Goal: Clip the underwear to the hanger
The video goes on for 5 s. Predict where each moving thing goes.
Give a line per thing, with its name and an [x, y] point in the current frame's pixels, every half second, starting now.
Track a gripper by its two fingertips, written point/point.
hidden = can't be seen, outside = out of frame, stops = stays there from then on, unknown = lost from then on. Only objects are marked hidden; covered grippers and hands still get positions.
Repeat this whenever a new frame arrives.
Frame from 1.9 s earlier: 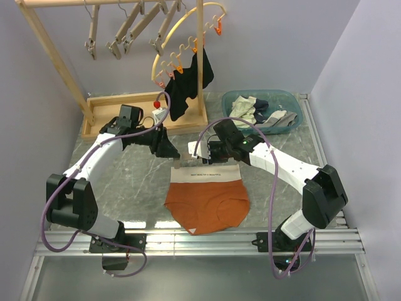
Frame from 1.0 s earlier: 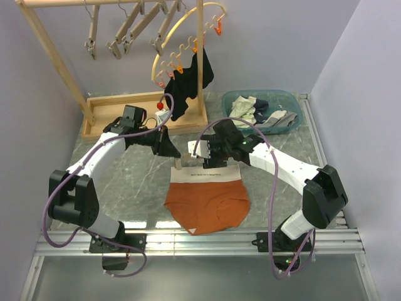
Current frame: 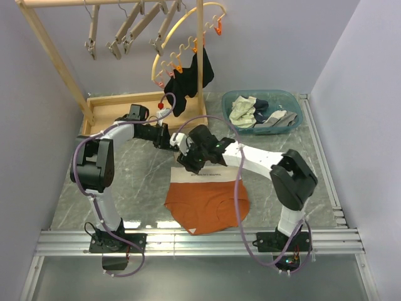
beige wooden clip hanger: [202, 150] [202, 150] [202, 150] [202, 151] [201, 153] [202, 155] [202, 156] [202, 156] [203, 157] [204, 158] [205, 161]
robot's left gripper: [178, 149]/[178, 149] [179, 149]/[179, 149] [179, 151]/[179, 151] [178, 152]/[178, 152] [178, 155]/[178, 155] [178, 155]/[178, 155] [179, 158]/[179, 158] [180, 157]/[180, 157] [181, 157]/[181, 157] [182, 159]/[182, 159] [181, 162]/[181, 162]
robot's right gripper: [187, 170]/[191, 160] [182, 169]/[189, 163] [182, 172]/[189, 168] [183, 170]/[183, 170] [186, 173]/[186, 173] [184, 168]/[184, 168] stops

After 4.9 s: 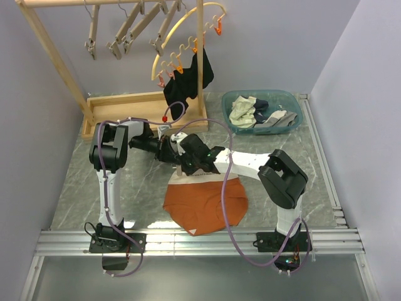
robot's left gripper: [181, 162]/[181, 163] [181, 161]/[180, 163] [182, 160]/[180, 164] [168, 151]/[171, 156] [148, 137]/[157, 151] [167, 142]/[176, 161] [191, 132]/[198, 152] [190, 122]/[202, 140] [192, 125]/[202, 144] [201, 139]/[207, 157] [213, 131]/[217, 151]
robot's right gripper: [184, 169]/[184, 169] [183, 169]/[183, 169] [184, 168]/[184, 168] [184, 169]/[184, 169] [190, 160]/[199, 155] [232, 144]/[240, 143] [243, 153]/[247, 153] [239, 157]/[242, 158] [237, 159]/[237, 159] [238, 155]/[238, 155] [236, 148]/[236, 148]

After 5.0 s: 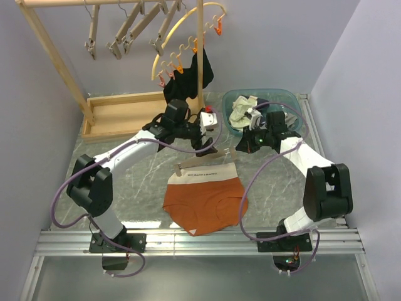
beige wooden clip hanger: [205, 159] [203, 160] [200, 162] [199, 164] [199, 164] [199, 165] [199, 167] [197, 166] [196, 166] stops
robot's left gripper: [213, 131]/[217, 151] [220, 138]/[223, 152] [223, 142]/[227, 151] [224, 148]/[228, 154] [224, 150]/[227, 154] [225, 152]/[226, 154] [225, 152]/[225, 152] [220, 150]/[220, 151] [219, 151]/[220, 151] [217, 151]/[218, 151] [215, 150]/[215, 150]
robot's right gripper: [236, 148]/[236, 148] [235, 146]/[235, 146] [230, 149]/[230, 149] [229, 151]/[229, 151] [229, 151]/[229, 151] [229, 150]/[229, 150] [229, 151]/[229, 150] [233, 151]/[239, 149] [221, 162]/[227, 162] [221, 162]/[221, 162] [224, 159]/[224, 159]

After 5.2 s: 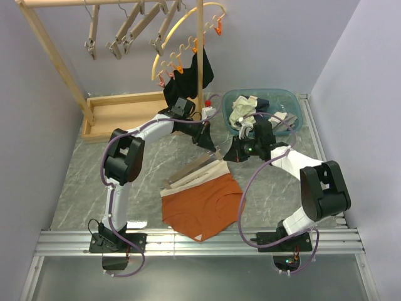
beige wooden clip hanger: [193, 166] [192, 167] [191, 168] [191, 168] [191, 167] [191, 167] [193, 173] stops
robot's left gripper: [215, 150]/[216, 150] [215, 151]/[215, 151] [215, 152]/[215, 152] [215, 152]/[216, 154] [209, 139]/[214, 146] [178, 140]/[186, 150] [169, 165]/[178, 175] [177, 171]/[183, 179] [167, 148]/[175, 155] [157, 138]/[166, 143] [154, 137]/[163, 141]
robot's right gripper: [224, 158]/[224, 158] [224, 157]/[224, 157] [224, 155]/[224, 155] [224, 154]/[224, 154] [224, 154]/[224, 154] [223, 156]/[223, 156] [226, 169]/[226, 169] [225, 173]/[231, 169] [212, 159]/[217, 150] [207, 176]/[208, 166] [204, 175]/[205, 166]

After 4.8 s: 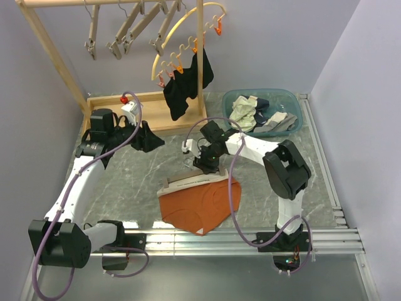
orange underwear with beige waistband: [200, 201] [194, 200] [186, 187] [187, 180] [179, 176] [177, 176] [176, 176] [175, 177] [175, 177] [173, 176] [157, 167]
beige wooden clip hanger: [194, 174] [192, 171] [189, 155] [185, 152] [176, 150] [175, 153] [175, 155] [175, 157] [175, 157] [172, 156] [151, 143]
robot's left gripper: [154, 137]/[164, 142] [152, 136]/[162, 141] [147, 135]/[158, 139] [144, 125]/[154, 134] [152, 144]/[159, 152] [156, 157]/[159, 162] [159, 161]/[161, 163] [160, 163]/[161, 165] [159, 164]/[161, 167] [159, 166]/[160, 167] [141, 156]/[142, 157]
robot's right gripper: [205, 174]/[206, 165] [205, 174]/[205, 169] [204, 160]/[205, 154] [204, 152]/[204, 145] [194, 144]/[193, 138] [192, 147]/[190, 141] [190, 148]/[188, 142] [190, 148]/[189, 143] [190, 149]/[188, 143] [190, 148]/[188, 143] [195, 144]/[193, 125]

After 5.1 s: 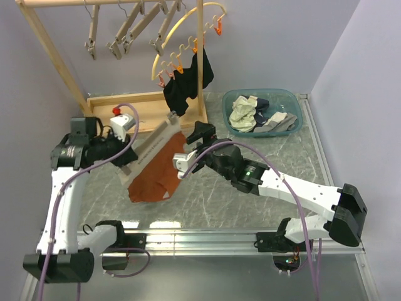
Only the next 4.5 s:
orange underwear with beige waistband: [155, 166] [103, 137] [80, 91] [78, 56] [74, 39] [77, 36] [81, 35] [79, 36] [68, 51] [70, 55]
beige wooden clip hanger: [148, 142] [89, 115] [63, 70] [54, 36] [52, 26] [53, 23] [58, 20] [56, 20] [52, 24] [55, 24]
robot's left gripper: [136, 156]/[137, 156] [87, 137]/[89, 137] [62, 93]/[64, 93] [55, 58]/[57, 58] [54, 42]/[56, 42] [57, 36]/[59, 36] [60, 34]/[61, 34] [58, 33]/[64, 33] [44, 37]/[56, 37] [22, 24]/[49, 25]
robot's right gripper: [198, 142]/[196, 122] [210, 134]/[214, 112] [212, 134]/[217, 112] [213, 136]/[218, 115] [213, 137]/[218, 115] [213, 138]/[217, 116] [212, 139]/[216, 118] [212, 139]/[217, 117] [213, 139]/[217, 118] [215, 139]/[220, 117]

